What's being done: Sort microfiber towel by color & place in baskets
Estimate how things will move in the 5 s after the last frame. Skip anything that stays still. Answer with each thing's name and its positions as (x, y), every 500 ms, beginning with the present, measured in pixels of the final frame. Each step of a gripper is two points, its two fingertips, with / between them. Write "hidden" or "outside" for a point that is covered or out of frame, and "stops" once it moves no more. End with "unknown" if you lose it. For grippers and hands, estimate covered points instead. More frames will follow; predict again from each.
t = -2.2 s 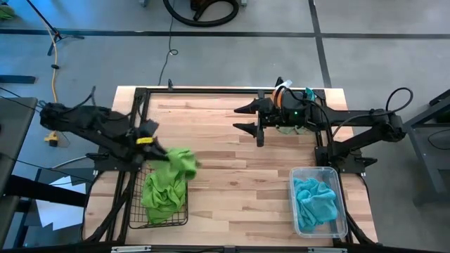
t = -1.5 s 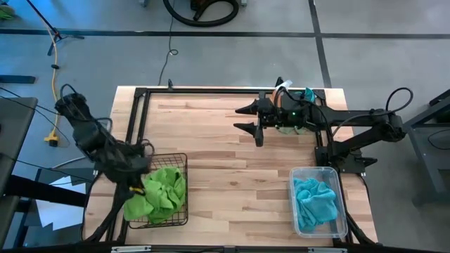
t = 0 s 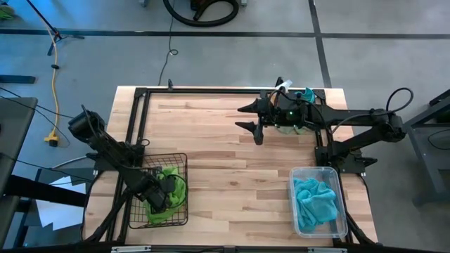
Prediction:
robot's left gripper: (162, 189)/(162, 191) (161, 190)/(162, 199) (150, 195)/(151, 206) (173, 161)/(174, 169) (194, 105)/(198, 116) (204, 100)/(207, 110) (199, 90)/(204, 100) (198, 88)/(204, 98) (199, 90)/(204, 101) (196, 89)/(201, 100) (194, 87)/(198, 99)
robot's right gripper: (235, 123)/(238, 111) (235, 123)/(238, 111) (236, 123)/(238, 110) (236, 122)/(238, 110) (238, 117)/(240, 105) (244, 121)/(246, 110) (272, 129)/(277, 119) (293, 126)/(302, 120) (297, 124)/(303, 114) (293, 121)/(297, 112) (301, 125)/(304, 117)

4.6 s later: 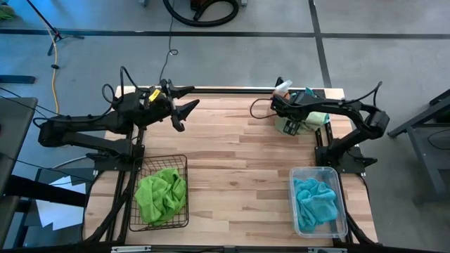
pale green microfiber towel: (300, 122) (302, 124) (301, 113) (301, 103) (261, 123) (230, 141) (230, 149) (232, 151) (231, 149) (219, 144) (187, 146)
robot's left gripper: (195, 88)/(200, 100) (194, 87)/(198, 98) (194, 87)/(198, 98) (194, 88)/(198, 98) (204, 98)/(206, 109) (217, 116)/(217, 129) (229, 132)/(228, 145) (230, 136)/(229, 150) (229, 141)/(229, 142) (217, 137)/(217, 137) (180, 132)/(180, 132)
robot's right gripper: (294, 123)/(298, 113) (302, 123)/(304, 119) (308, 114)/(308, 114) (308, 99)/(309, 99) (260, 127)/(260, 127) (238, 130)/(238, 130) (235, 138)/(235, 138) (234, 138)/(234, 138) (234, 140)/(234, 140) (238, 140)/(238, 133) (256, 128)/(259, 116)

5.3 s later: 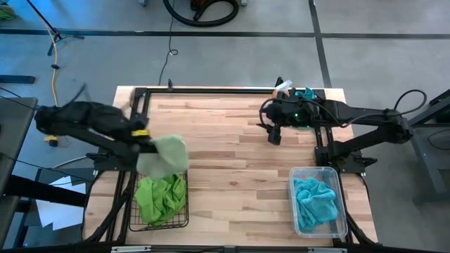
pale green microfiber towel: (164, 157) (148, 171) (154, 180) (161, 188) (163, 190) stops
robot's left gripper: (163, 149)/(163, 149) (148, 161)/(148, 161) (160, 182)/(160, 182) (157, 185)/(157, 185) (165, 191)/(165, 191) (167, 190)/(168, 193) (166, 188)/(168, 197) (160, 189)/(160, 199) (168, 171)/(167, 180) (195, 105)/(200, 116) (215, 107)/(218, 118)

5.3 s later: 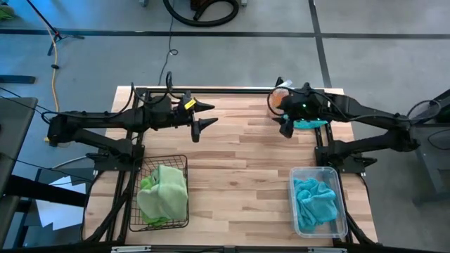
teal microfiber towel: (304, 110) (303, 111) (303, 111) (302, 111) (300, 114) (285, 134) (272, 146) stops
robot's left gripper: (215, 108)/(218, 118) (209, 101)/(213, 112) stops
robot's right gripper: (271, 119)/(275, 109) (294, 125)/(303, 121) (298, 121)/(308, 119) (298, 124)/(307, 120) (292, 131)/(300, 126) (273, 151)/(280, 145) (252, 163)/(256, 156) (273, 147)/(279, 139) (266, 150)/(274, 146) (268, 145)/(278, 146) (270, 145)/(278, 145)

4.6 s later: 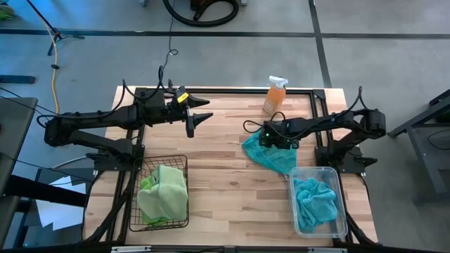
teal microfiber towel: (273, 148) (274, 147) (268, 142) (268, 132) (285, 169) (311, 194) (321, 198) (316, 198) (312, 199) stops
robot's left gripper: (210, 103)/(213, 114) (210, 101)/(213, 112) (208, 94)/(210, 104) (205, 88)/(209, 98) (205, 88)/(209, 98) (204, 86)/(208, 96) stops
robot's right gripper: (267, 146)/(277, 147) (273, 145)/(278, 146) (270, 142)/(270, 142) (273, 125)/(273, 125) (287, 160)/(287, 160) (320, 192)/(320, 192) (319, 205)/(319, 205) (313, 208)/(313, 208) (302, 204)/(302, 204) (299, 207)/(299, 207) (305, 214)/(305, 207)

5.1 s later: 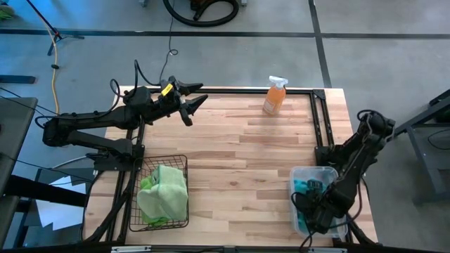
robot's left gripper: (203, 85)/(208, 95) (203, 85)/(208, 95) (202, 85)/(207, 95) (193, 86)/(197, 96) (206, 102)/(208, 112) (217, 126)/(217, 126) (199, 125)/(199, 125) (181, 125)/(181, 125) (178, 129)/(178, 129) (180, 133)/(180, 133) (183, 136)/(183, 136)
robot's right gripper: (306, 214)/(306, 205) (316, 211)/(315, 196) (324, 199)/(325, 185) (282, 168)/(284, 162) (236, 130)/(236, 130) (222, 123)/(222, 123) (230, 122)/(230, 122) (231, 119)/(231, 119) (236, 116)/(236, 116) (261, 126)/(261, 126) (286, 142)/(286, 142)

